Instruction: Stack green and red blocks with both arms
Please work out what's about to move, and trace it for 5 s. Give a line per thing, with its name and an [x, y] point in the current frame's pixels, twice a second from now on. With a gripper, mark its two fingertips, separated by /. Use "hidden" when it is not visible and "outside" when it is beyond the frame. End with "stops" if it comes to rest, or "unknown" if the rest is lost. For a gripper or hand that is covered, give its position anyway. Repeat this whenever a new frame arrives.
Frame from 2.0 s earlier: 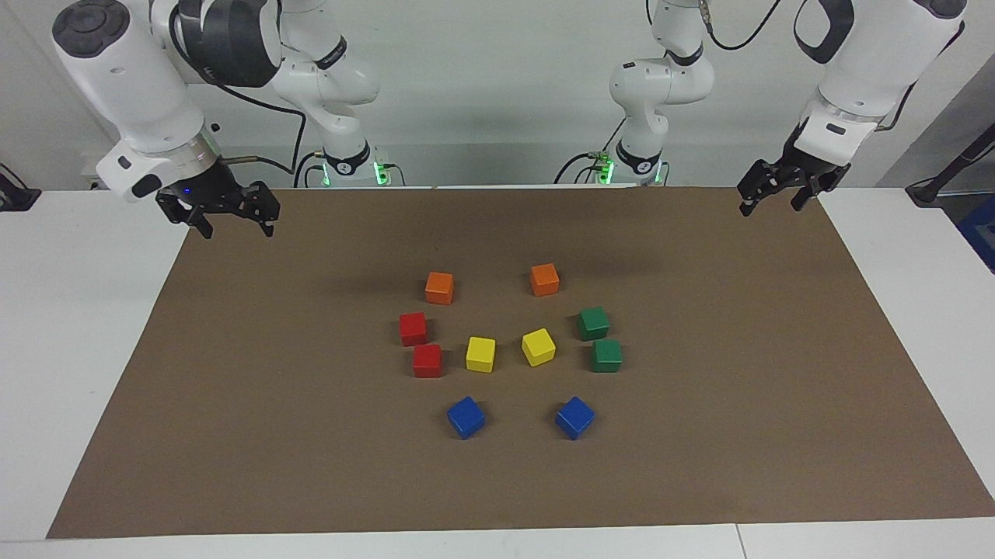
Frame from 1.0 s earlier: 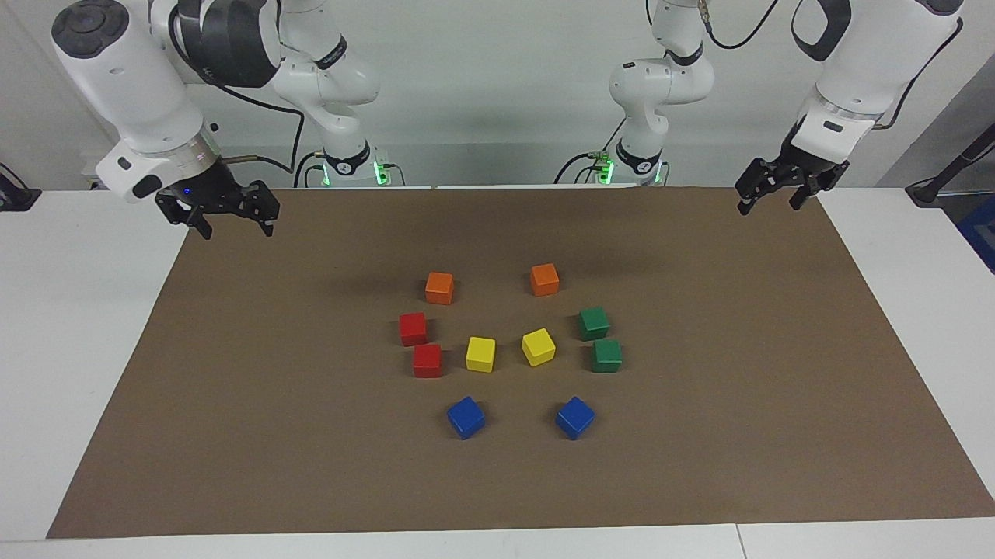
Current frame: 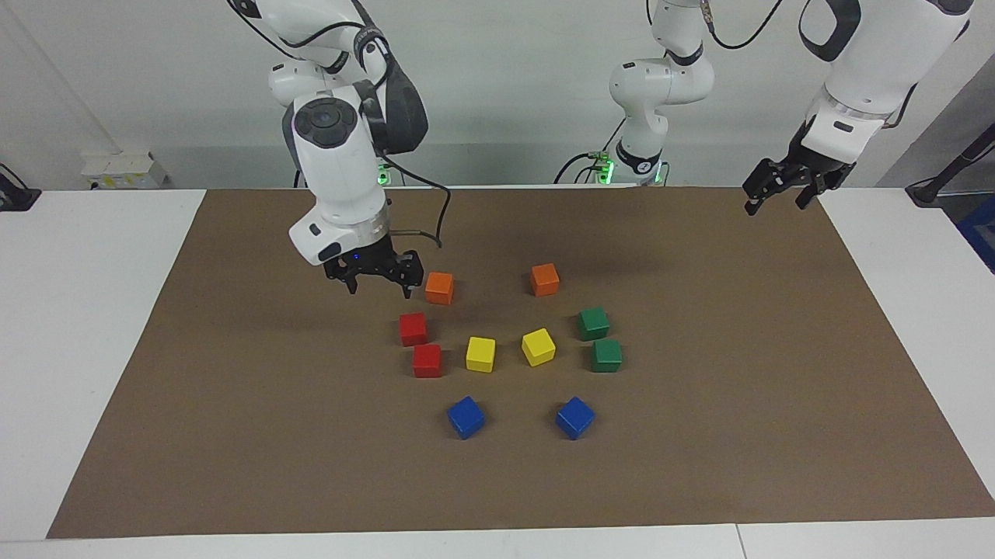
red block: [414, 328] [414, 328] [414, 328] [414, 328] [414, 328] [414, 328] [414, 328] [409, 330] [348, 334] [252, 345] [265, 353]
robot's left gripper: [753, 210]/[800, 204] [754, 213]/[801, 206] [700, 232]/[750, 230] [607, 267]/[652, 267] [577, 294]/[620, 292] [568, 311]/[608, 306] [564, 316]/[603, 311] [563, 324]/[601, 318] [567, 329]/[606, 324] [569, 335]/[606, 330] [576, 331]/[599, 329]
robot's right gripper: [355, 291]/[405, 295] [370, 310]/[417, 312] [375, 311]/[422, 308] [381, 313]/[426, 310] [384, 322]/[428, 319] [388, 332]/[431, 328] [395, 333]/[437, 329] [403, 334]/[428, 332] [324, 337]/[351, 336] [242, 349]/[270, 346] [254, 354]/[281, 352]

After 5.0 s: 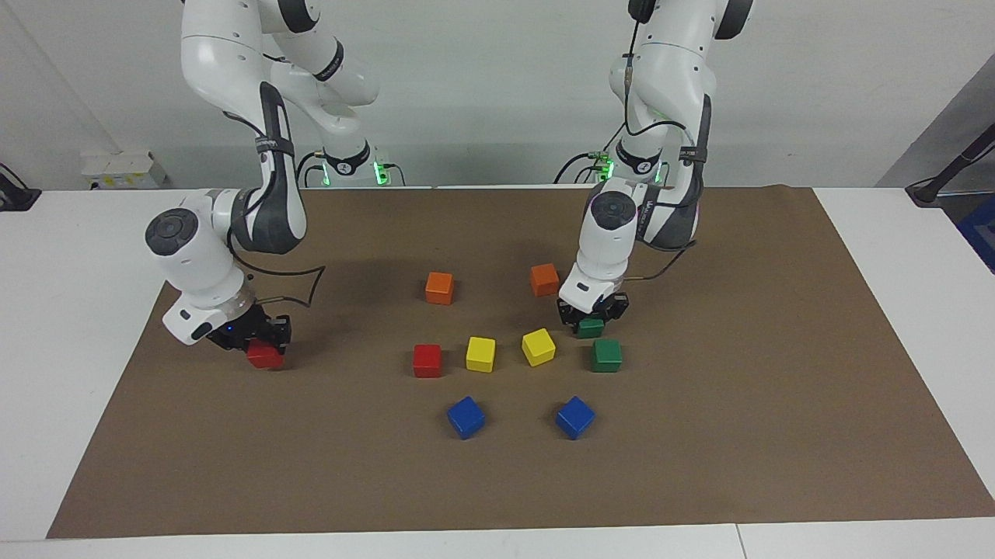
green block: [589, 323] [608, 322] [663, 315] [724, 302] [755, 293] [755, 293] [749, 296] stops
robot's left gripper: [575, 331]/[599, 329] [583, 333]/[606, 329] [647, 322]/[671, 318] [732, 306]/[757, 303] [754, 296]/[777, 294] [740, 299]/[763, 298] [736, 301]/[759, 301] [734, 304]/[757, 304] [728, 301]/[767, 303] [750, 297]/[796, 300] [663, 316]/[711, 323]
robot's right gripper: [254, 354]/[280, 352] [257, 355]/[284, 352] [259, 357]/[286, 355] [261, 358]/[287, 355] [250, 357]/[295, 353] [236, 343]/[284, 338] [310, 326]/[363, 326] [377, 338]/[426, 343] [388, 350]/[436, 354] [397, 358]/[443, 361] [399, 362]/[444, 365]

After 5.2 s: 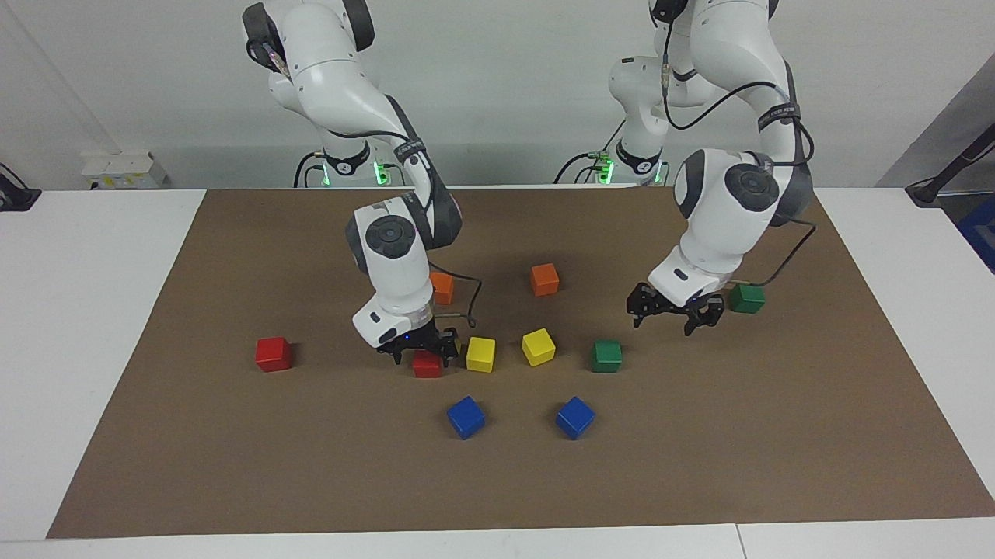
red block: [428, 360] [425, 361] [387, 355] [285, 336] [255, 337] [259, 341] [257, 341] [256, 341] [260, 342] stops
green block: [606, 356] [606, 356] [606, 356] [606, 356] [617, 354] [683, 319] [756, 287] [779, 281] [770, 285] [763, 287] [762, 287]
robot's left gripper: [641, 324]/[688, 331] [594, 348]/[638, 355] [587, 356]/[631, 364] [583, 353]/[625, 361] [595, 355]/[620, 359] [671, 319]/[698, 320] [749, 281]/[775, 284] [767, 286]/[792, 287] [753, 289]/[777, 290] stops
robot's right gripper: [400, 362]/[444, 365] [402, 364]/[442, 366] [397, 365]/[423, 366] [263, 335]/[294, 333] [242, 347]/[271, 345] [249, 345]/[278, 341] [245, 346]/[273, 342] [245, 348]/[273, 344] stops

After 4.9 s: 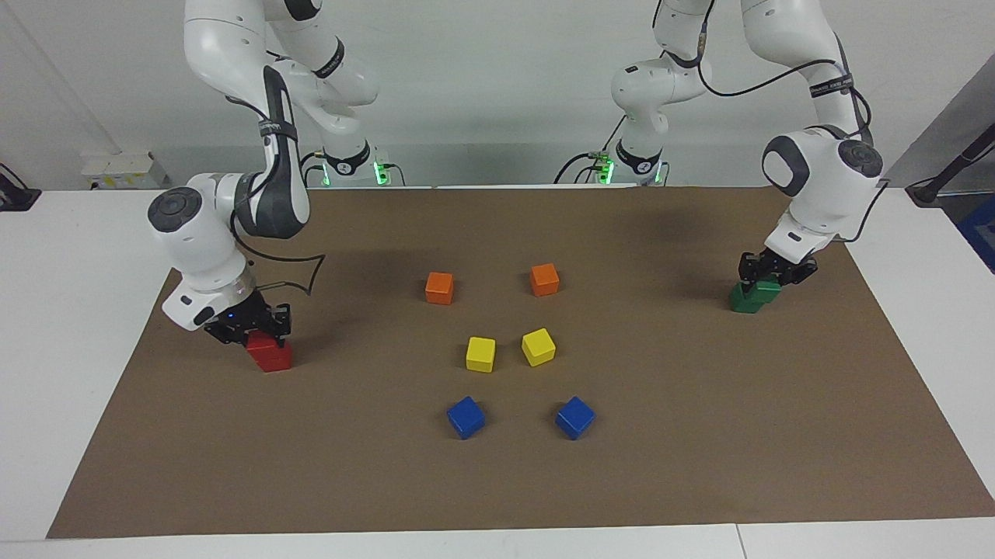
robot's left gripper: [748, 290]/[772, 291] [748, 290]/[772, 291] [744, 288]/[778, 290] [742, 287]/[784, 290] [764, 283]/[811, 286] [779, 262]/[829, 266] [785, 233]/[834, 232] [786, 218]/[837, 217] [776, 216]/[827, 215] stops
robot's right gripper: [252, 349]/[280, 345] [250, 349]/[278, 345] [250, 349]/[278, 345] [249, 348]/[279, 344] [238, 347]/[286, 341] [221, 320]/[273, 314] [206, 249]/[262, 243] [204, 230]/[260, 226] stops

